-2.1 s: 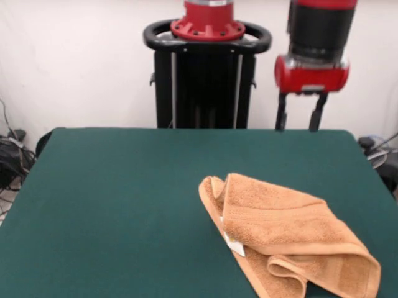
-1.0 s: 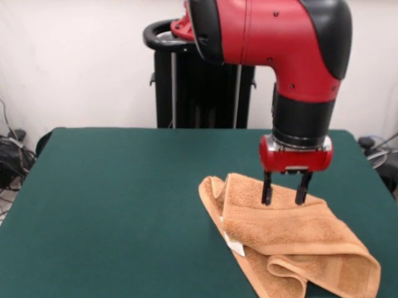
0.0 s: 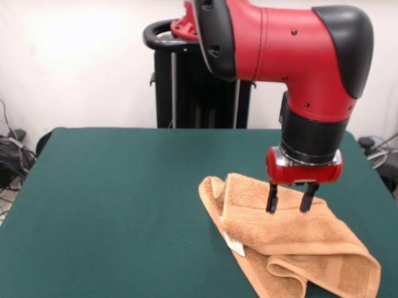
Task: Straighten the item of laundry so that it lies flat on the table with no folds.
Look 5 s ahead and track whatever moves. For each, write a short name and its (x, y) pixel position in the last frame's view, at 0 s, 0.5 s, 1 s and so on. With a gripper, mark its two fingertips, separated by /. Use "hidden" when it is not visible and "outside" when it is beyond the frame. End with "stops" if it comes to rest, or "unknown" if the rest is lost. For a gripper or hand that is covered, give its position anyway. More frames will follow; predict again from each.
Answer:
orange towel: (291, 241) (291, 241) (291, 241) (292, 240) (291, 240) (290, 239) (290, 238) (292, 239) (292, 239) (293, 237) (283, 229)
gripper: (301, 210)/(278, 212) (290, 210)/(268, 211) (291, 239)/(269, 241) (291, 239)/(270, 241) (275, 222)/(255, 224) (255, 208)/(255, 208) (259, 196)/(256, 196) (270, 209)/(250, 210) (263, 231)/(255, 231) (265, 216)/(265, 216) (277, 158)/(277, 158)

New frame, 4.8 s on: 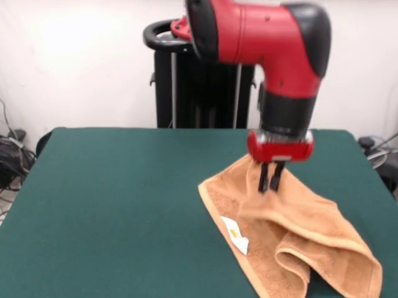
orange towel: (292, 233) (274, 224) (259, 214) (268, 192) (281, 175) stops
gripper: (270, 188)/(270, 188) (273, 139)/(273, 139) (261, 152)/(261, 152) (294, 134)/(294, 134) (317, 120)/(317, 120) (318, 124)/(316, 124) (325, 123)/(309, 124) (317, 127)/(298, 126) (315, 139)/(296, 138) (282, 154)/(262, 153) (258, 157)/(239, 155)

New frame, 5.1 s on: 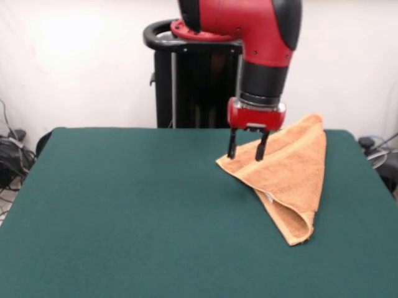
orange towel: (284, 173) (284, 173) (283, 172) (282, 171) (285, 171) (292, 170) stops
gripper: (256, 158)/(237, 157) (247, 170)/(230, 170) (243, 166)/(227, 166) (243, 164)/(231, 164) (246, 163)/(246, 163) (255, 161)/(239, 162) (255, 161)/(239, 162) (253, 162)/(245, 162) (249, 155)/(249, 155) (244, 133)/(244, 133) (248, 138)/(231, 139)

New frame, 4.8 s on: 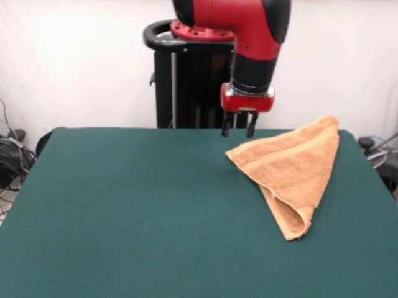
orange towel: (292, 170) (292, 170) (292, 170) (293, 170) (292, 169) (281, 160) (264, 146) (257, 149) (244, 161) (229, 175) (221, 193)
gripper: (243, 134)/(235, 134) (254, 148)/(237, 149) (275, 159)/(259, 161) (275, 160)/(260, 161) (271, 160)/(270, 160) (267, 152)/(266, 152) (252, 127)/(252, 127) (245, 130)/(245, 130) (229, 144)/(229, 144) (212, 159)/(212, 159) (202, 178)/(201, 178)

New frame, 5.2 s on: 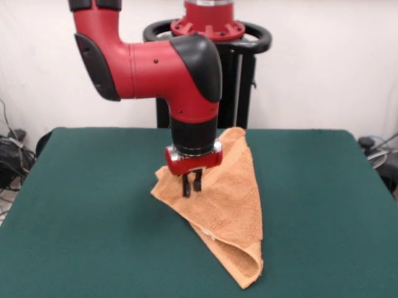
orange towel: (217, 203) (212, 207) (213, 207) (206, 209) stops
gripper: (196, 192)/(195, 192) (189, 197)/(189, 197) (189, 197)/(189, 198) (178, 197)/(161, 201) (167, 202)/(147, 205) (176, 213)/(157, 217) (191, 212)/(173, 216) (175, 205)/(156, 208) (154, 201)/(134, 203) (165, 210)/(147, 213) (165, 210)/(147, 212)

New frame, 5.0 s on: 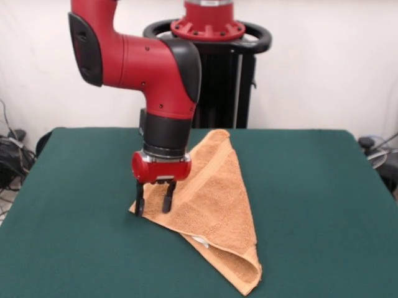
gripper: (165, 210)/(147, 212) (161, 209)/(161, 209) (169, 200)/(169, 200) (165, 202)/(160, 202) (163, 199)/(145, 201) (158, 198)/(140, 199) (149, 200)/(130, 200) (149, 201)/(130, 202) (148, 202)/(148, 202) (148, 202)/(148, 202) (148, 202)/(129, 203)

